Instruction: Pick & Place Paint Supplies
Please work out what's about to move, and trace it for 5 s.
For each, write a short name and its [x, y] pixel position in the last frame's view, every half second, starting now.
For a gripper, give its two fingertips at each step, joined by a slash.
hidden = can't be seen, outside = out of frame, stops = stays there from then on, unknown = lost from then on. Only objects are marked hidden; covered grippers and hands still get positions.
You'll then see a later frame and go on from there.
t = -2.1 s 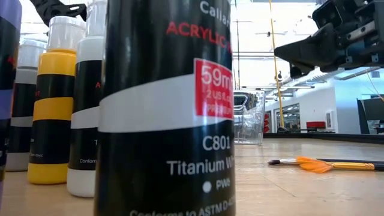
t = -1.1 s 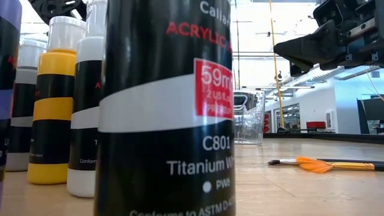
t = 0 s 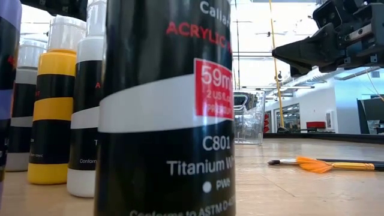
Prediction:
orange fan paintbrush: [342, 166] [342, 166] [342, 166] [342, 166] [342, 166] [342, 166] [342, 166] [345, 165] [354, 164] [336, 70] [282, 13]
black paintbrush with silver ferrule: [330, 163] [330, 163] [330, 163] [330, 163] [330, 163] [330, 163] [330, 163] [332, 160] [337, 155] [345, 150] [354, 147]
left gripper: [165, 33]/[156, 42] [153, 39]/[144, 48] [101, 52]/[93, 58] [80, 61]/[74, 67] [71, 72]/[66, 77] [65, 78]/[60, 82] [63, 79]/[59, 83] [66, 77]/[61, 81] [72, 71]/[67, 76] [83, 67]/[77, 72] [100, 62]/[93, 68]
right gripper: [272, 53]/[292, 77] [273, 56]/[293, 78] [273, 56]/[293, 78] [272, 53]/[292, 76] [283, 47]/[293, 46] [331, 49]/[331, 19] [377, 55]/[383, 36] outside outside outside [283, 12]/[280, 6]

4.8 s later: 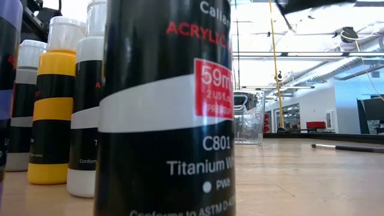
black paintbrush with silver ferrule: [351, 148] [358, 146] [361, 146] stops
left gripper: [90, 65]/[84, 70] [114, 59]/[107, 65] [151, 49]/[142, 55] [171, 45]/[165, 51] [171, 45]/[167, 49] [170, 44]/[167, 47] [160, 33]/[157, 36] [143, 22]/[140, 25] [127, 24]/[124, 28] [113, 25]/[110, 29] [117, 26]/[114, 30]
right gripper: [283, 12]/[280, 6] outside [189, 27]/[191, 30] [174, 36]/[176, 39] [170, 40]/[175, 47] [171, 38]/[181, 52] [205, 32]/[223, 56] [250, 36]/[271, 62] [273, 47]/[293, 73] [282, 52]/[302, 77] [282, 52]/[301, 77]

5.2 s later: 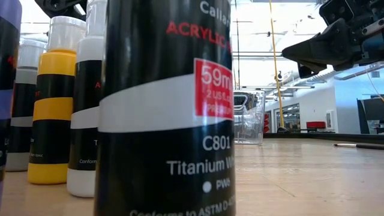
black paintbrush with silver ferrule: [361, 146] [361, 146] [361, 146] [361, 146] [361, 146] [361, 146] [360, 146] [355, 147] [288, 75] hidden hidden
left gripper: [120, 27]/[117, 30] [135, 36]/[131, 40] [90, 55]/[84, 61] [72, 70]/[66, 76] [66, 77]/[61, 81] [63, 79]/[59, 83] [63, 79]/[59, 83] [63, 79]/[59, 83] [78, 71]/[72, 76] [104, 60]/[97, 66] [133, 49]/[126, 55]
right gripper: [282, 52]/[301, 77] [282, 53]/[301, 77] [283, 55]/[302, 79] [291, 56]/[297, 52] [332, 93]/[320, 45] [378, 137]/[374, 114] [383, 152]/[383, 143] [383, 149]/[383, 145] [299, 81]/[301, 79] [251, 48]/[254, 48] [213, 24]/[215, 27]

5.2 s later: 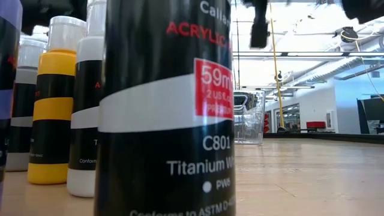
left gripper: [144, 45]/[137, 51] [169, 35]/[163, 41] [176, 33]/[170, 39] [177, 33]/[172, 38] [177, 33]/[174, 36] [175, 31]/[172, 34] [166, 25]/[163, 28] [141, 17]/[138, 20] [116, 23]/[113, 27] [113, 25]/[110, 29] [124, 25]/[120, 29]
right gripper: [198, 15]/[200, 18] [188, 26]/[190, 29] [184, 32]/[186, 35] [183, 34]/[186, 39] [179, 36]/[187, 47] [178, 34]/[192, 52] [198, 23]/[216, 43] [239, 32]/[268, 45] [259, 64]/[285, 87] [260, 70]/[287, 90] [260, 71]/[287, 90]

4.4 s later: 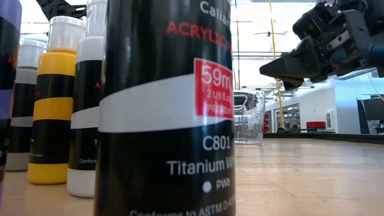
left gripper: [111, 25]/[108, 29] [122, 25]/[118, 29] [141, 30]/[137, 34] [93, 51]/[86, 57] [87, 57]/[80, 63] [83, 64]/[77, 69] [81, 67]/[75, 72] stops
right gripper: [260, 70]/[287, 89] [260, 71]/[287, 90] [261, 73]/[287, 91] [261, 73]/[287, 91] [259, 62]/[284, 83] [259, 65]/[284, 82] [258, 68]/[282, 76] [255, 72]/[279, 67] [252, 75]/[275, 58] [212, 48]/[233, 37] [170, 38]/[190, 32]

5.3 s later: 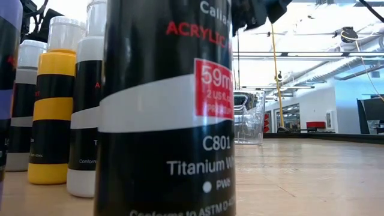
right gripper: [165, 60]/[186, 54] [165, 81]/[186, 77] [169, 92]/[187, 89] [172, 104]/[189, 100] [174, 107]/[188, 104] [167, 69]/[179, 67] [174, 61]/[185, 60] [188, 84]/[198, 83] [193, 96]/[202, 94] [195, 102]/[205, 101] [198, 109]/[207, 108]

